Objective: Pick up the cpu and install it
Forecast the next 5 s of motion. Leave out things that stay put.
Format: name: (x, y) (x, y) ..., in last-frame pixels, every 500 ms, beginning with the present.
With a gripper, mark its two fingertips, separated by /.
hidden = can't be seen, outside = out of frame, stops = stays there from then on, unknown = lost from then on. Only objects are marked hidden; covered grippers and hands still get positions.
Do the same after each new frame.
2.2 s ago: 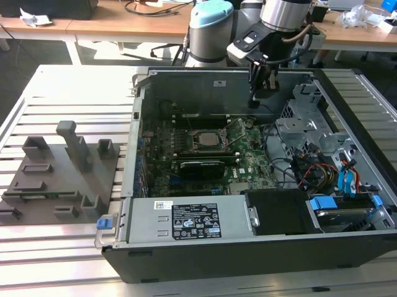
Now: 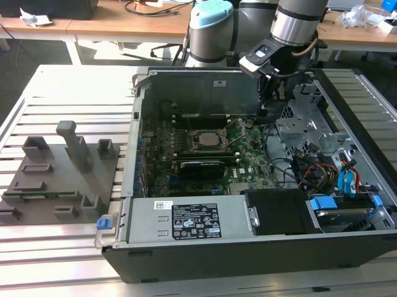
gripper: (261, 115)/(261, 115) (261, 117)/(260, 117) (260, 120)/(260, 120) (259, 122)/(259, 121) (259, 122)/(259, 121) (259, 123)/(259, 122) (258, 124)/(258, 124) (254, 126)/(254, 126) (251, 128)/(251, 128) (248, 128)/(248, 128) (245, 128)/(245, 128)

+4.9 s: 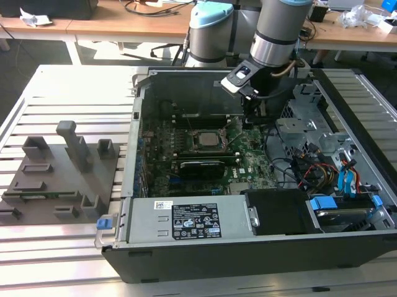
metal CPU socket cover plate: (233, 131) (231, 130) (228, 129) (227, 129) (227, 129) (226, 129) (225, 129) (223, 128) (222, 129) (217, 133) (210, 139)
gripper: (245, 128)/(245, 128) (242, 128)/(242, 128) (239, 128)/(239, 128) (237, 128)/(237, 128) (237, 129)/(237, 128) (236, 129)/(236, 128) (234, 129)/(234, 129) (231, 129)/(231, 129) (230, 129)/(230, 129) (228, 129)/(228, 129) (225, 130)/(224, 130)

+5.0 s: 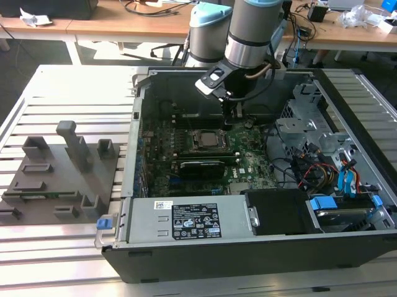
gripper: (225, 130)/(224, 130) (217, 132)/(216, 132) (208, 136)/(207, 136) (201, 138)/(201, 138) (199, 140)/(198, 140) (200, 140)/(200, 140) (202, 138)/(202, 138) (202, 135)/(202, 135) (203, 131)/(203, 131) (203, 126)/(203, 125) (204, 122)/(204, 122)

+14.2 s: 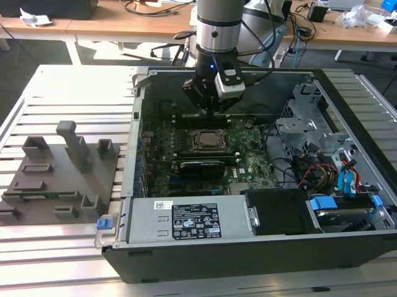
gripper: (210, 123)/(209, 123) (210, 123)/(210, 123) (210, 123)/(210, 123) (210, 122)/(210, 122) (211, 121)/(210, 121) (211, 121)/(211, 121) (211, 121)/(211, 121) (211, 121)/(210, 121) (208, 121)/(208, 121) (205, 121)/(205, 121) (198, 121)/(198, 121)

